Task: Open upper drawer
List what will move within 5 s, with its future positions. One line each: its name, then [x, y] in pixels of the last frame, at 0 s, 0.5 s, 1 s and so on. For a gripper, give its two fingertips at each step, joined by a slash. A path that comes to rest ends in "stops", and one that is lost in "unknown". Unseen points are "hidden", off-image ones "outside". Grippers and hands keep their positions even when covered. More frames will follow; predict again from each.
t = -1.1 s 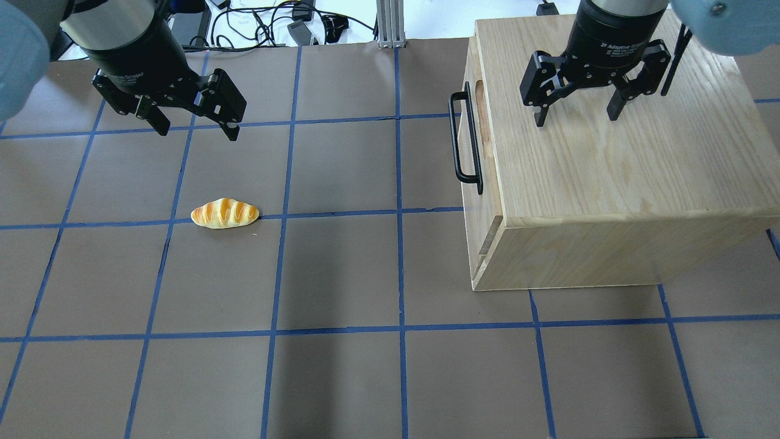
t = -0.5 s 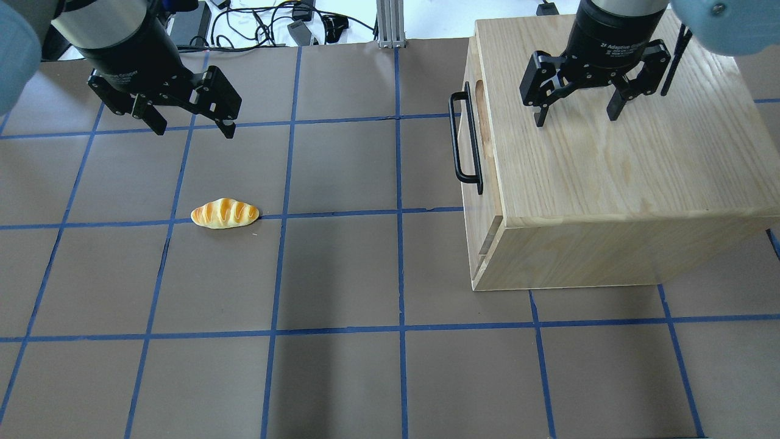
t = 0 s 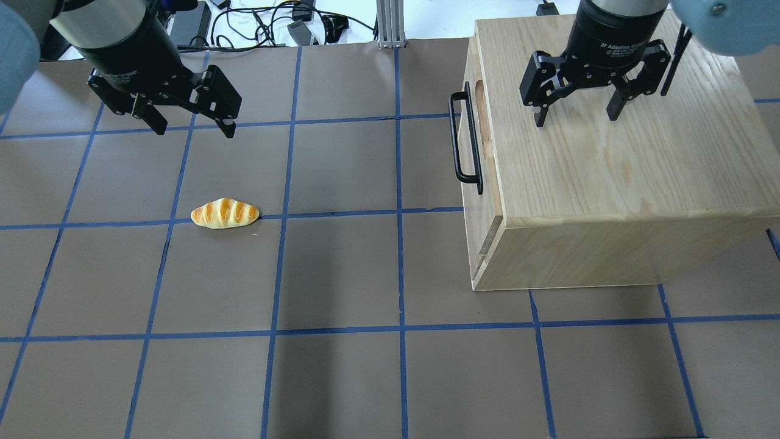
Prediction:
left gripper: [161, 134]/[230, 137] [162, 133]/[231, 135] [194, 132]/[260, 130] [276, 134]/[335, 119] [358, 135]/[411, 108] [379, 144]/[432, 116] [395, 153]/[448, 126] [409, 161]/[461, 135] [409, 164]/[463, 140] [406, 165]/[459, 142] [393, 161]/[446, 141]

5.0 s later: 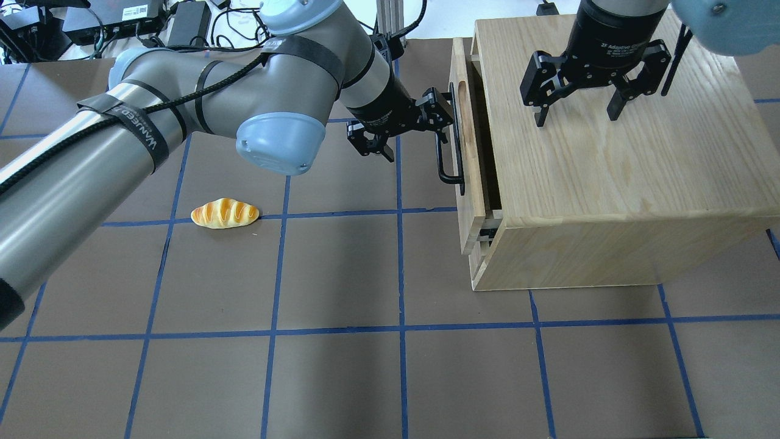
upper wooden drawer with black handle: [552, 144] [541, 144] [529, 144] [515, 145] [500, 145] [484, 146] [471, 147] [462, 148] stops
left gripper: [392, 161]/[445, 141] [381, 160]/[435, 143] [369, 160]/[424, 146] [355, 164]/[410, 151] [341, 167]/[396, 155] [326, 166]/[380, 154] [313, 165]/[367, 152] [301, 165]/[355, 152] [285, 163]/[339, 149] [265, 159]/[320, 145] [191, 147]/[254, 139]

